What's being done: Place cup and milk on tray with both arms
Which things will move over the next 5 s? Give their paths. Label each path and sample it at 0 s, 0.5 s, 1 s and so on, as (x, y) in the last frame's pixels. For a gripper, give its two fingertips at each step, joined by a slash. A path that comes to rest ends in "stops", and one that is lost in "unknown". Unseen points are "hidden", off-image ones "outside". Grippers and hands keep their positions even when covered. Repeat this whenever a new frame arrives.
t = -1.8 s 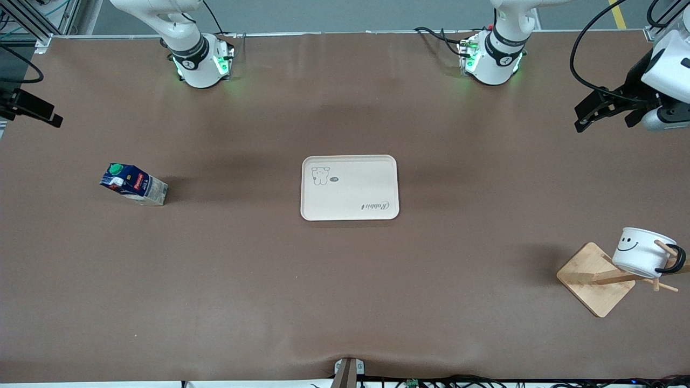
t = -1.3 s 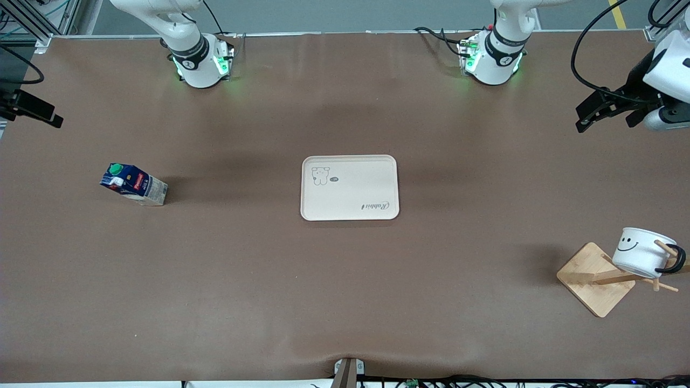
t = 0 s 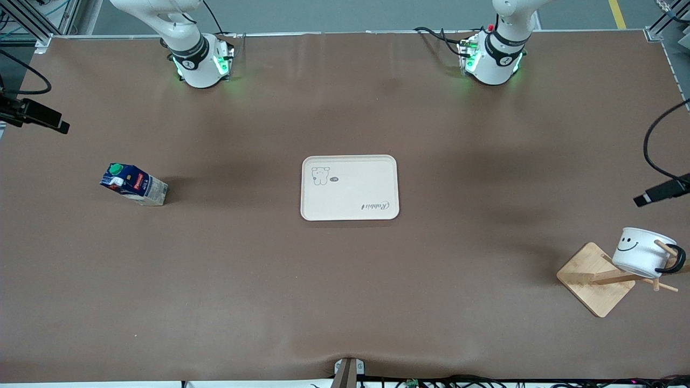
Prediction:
white smiley mug with black handle: (646, 252) (646, 252) (646, 252) (646, 252) (645, 254) (645, 254) (639, 248) (621, 235) (602, 223) (590, 214) hidden
robot's left gripper: (638, 203)/(665, 194) (648, 228)/(674, 220) (636, 238)/(657, 229) (630, 246)/(651, 237) (628, 246)/(641, 240) (628, 245)/(635, 242) (627, 243)/(629, 243) (618, 232)/(620, 232) (610, 212)/(612, 211) (543, 198)/(545, 197) (462, 182)/(465, 181)
robot's right gripper: (17, 123)/(60, 129) (23, 130)/(66, 136) (32, 137)/(74, 143) (48, 143)/(86, 148) (63, 146)/(100, 152) (72, 139)/(109, 144) (77, 144)/(113, 149) (91, 167)/(124, 173) (84, 180)/(116, 187) (90, 169)/(122, 175) (97, 175)/(128, 180)

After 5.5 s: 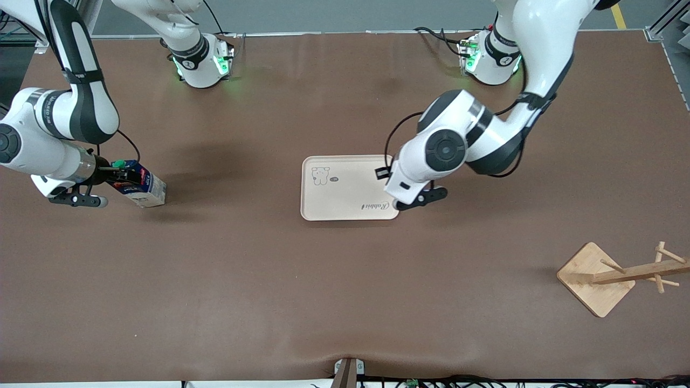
blue and white milk carton: (137, 184) (139, 180) (133, 184) (146, 189) (185, 187) (228, 184) (273, 179) (310, 176) (314, 179) (318, 183) (319, 183)
robot's left gripper: (389, 171)/(392, 171) (370, 171)/(372, 170) (367, 169)/(369, 168) (363, 167)/(365, 166) (362, 167)/(364, 166) (361, 174)/(370, 169) (357, 185)/(384, 171) (414, 211)/(445, 194) (500, 231)/(537, 216) (542, 192)/(584, 176) (585, 182)/(627, 170)
robot's right gripper: (106, 179)/(134, 182) (111, 174)/(131, 175) (102, 178)/(122, 179) (114, 186)/(136, 186) (160, 180)/(183, 183) (204, 175)/(225, 181) (266, 162)/(286, 168) (291, 168)/(309, 174) (300, 173)/(318, 177) (304, 173)/(323, 178) (301, 170)/(331, 177)

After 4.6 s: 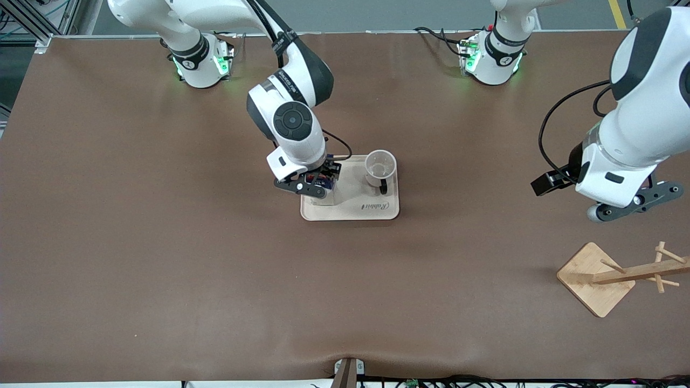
robot's left gripper: (541, 191)/(583, 175) (600, 171)/(643, 159) (590, 131)/(637, 122) (578, 120)/(623, 112) stops
robot's right gripper: (304, 171)/(327, 177) (301, 171)/(332, 178) (296, 179)/(328, 187) (251, 150)/(286, 162) (220, 147)/(257, 161) (136, 157)/(174, 173) (43, 153)/(83, 162) (33, 128)/(76, 128) (6, 145)/(52, 142) (25, 141)/(70, 142) (24, 136)/(69, 138)

